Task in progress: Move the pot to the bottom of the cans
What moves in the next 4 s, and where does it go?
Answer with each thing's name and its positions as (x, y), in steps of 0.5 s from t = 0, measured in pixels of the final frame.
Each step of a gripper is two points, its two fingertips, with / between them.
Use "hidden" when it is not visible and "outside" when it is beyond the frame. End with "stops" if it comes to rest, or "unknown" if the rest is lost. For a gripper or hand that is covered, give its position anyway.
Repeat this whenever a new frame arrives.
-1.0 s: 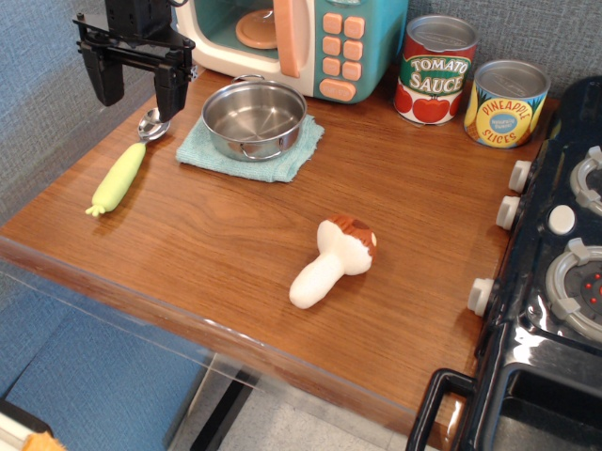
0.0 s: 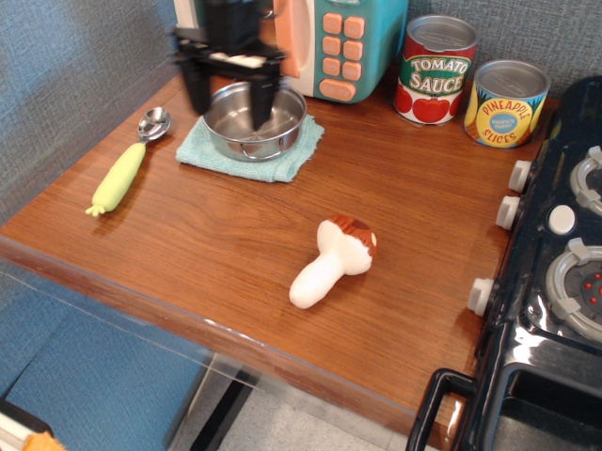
small steel pot: (254, 119) (254, 119) (254, 119) (255, 120) (288, 105) (390, 150) (405, 162) (411, 174) (412, 175)
black robot gripper: (201, 113)/(259, 129) (284, 112)/(336, 127) (281, 133)/(320, 149) (288, 137)/(303, 146) (322, 124)/(332, 130) (422, 175)/(432, 183) (435, 192)/(445, 201) (434, 166)/(463, 183) (410, 133)/(471, 162)

